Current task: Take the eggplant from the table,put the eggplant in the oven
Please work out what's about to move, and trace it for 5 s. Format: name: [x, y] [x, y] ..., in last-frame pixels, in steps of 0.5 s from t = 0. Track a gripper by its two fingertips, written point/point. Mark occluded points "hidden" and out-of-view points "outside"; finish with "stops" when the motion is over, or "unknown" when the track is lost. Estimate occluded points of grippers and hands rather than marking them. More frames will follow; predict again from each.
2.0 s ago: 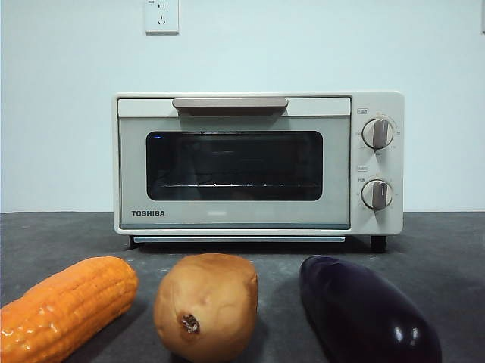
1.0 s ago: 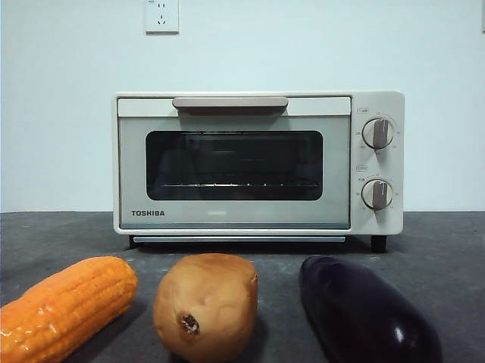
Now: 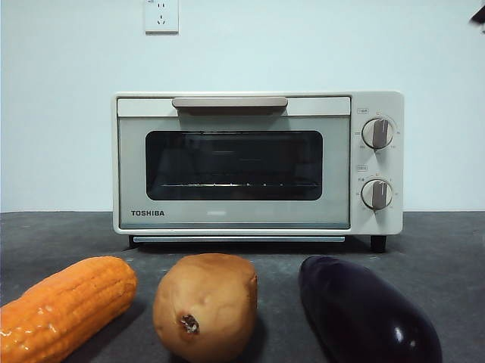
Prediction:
purple eggplant: [369, 315] [369, 315] [373, 311] [402, 161] hidden hidden hidden [390, 36] [314, 88] [251, 147] [243, 170]
oven door with window: [234, 163] [234, 163] [234, 163] [234, 163] [234, 163] [234, 163] [232, 188] [229, 226] [229, 242] stops
left gripper: outside outside outside [95, 48]/[99, 44] [170, 73]/[174, 68] [218, 95]/[222, 91] [216, 115]/[222, 111] [150, 106]/[156, 102] [52, 131]/[57, 127] [17, 153]/[23, 148] [22, 147]/[29, 141]
right gripper: [471, 21]/[483, 49] [348, 165]/[413, 189] [289, 298]/[360, 307] [317, 155]/[384, 162] outside outside outside [321, 32]/[373, 38] [269, 94]/[299, 93] [236, 164]/[245, 151] [230, 186]/[239, 166]

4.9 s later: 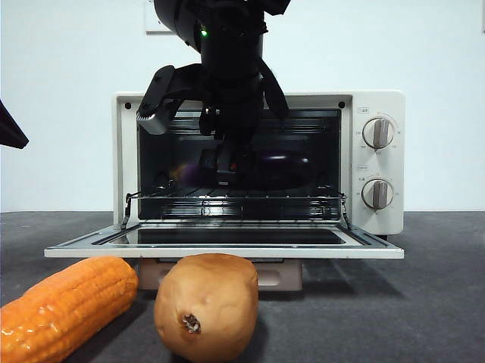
oven door with window: [229, 242] [229, 242] [229, 242] [229, 242] [229, 242] [228, 227] [231, 186] [234, 163] stops
left gripper: [21, 147]/[28, 141] [24, 146]/[30, 140] [28, 213]/[34, 207] [49, 264]/[56, 258] [63, 284]/[71, 278] [76, 267]/[83, 261] [103, 207]/[108, 202] [134, 117]/[137, 113] [129, 62]/[132, 57] outside outside
right gripper: [233, 185]/[242, 166] [217, 190]/[230, 166] outside outside outside outside outside outside outside outside outside

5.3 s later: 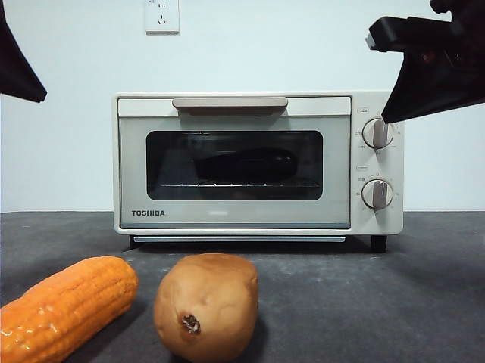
right gripper: [382, 116]/[386, 123] [378, 104]/[382, 112] [377, 100]/[380, 107] [377, 100]/[380, 107] [377, 100]/[380, 107] [377, 100]/[380, 107] [406, 72]/[409, 80] outside outside outside outside

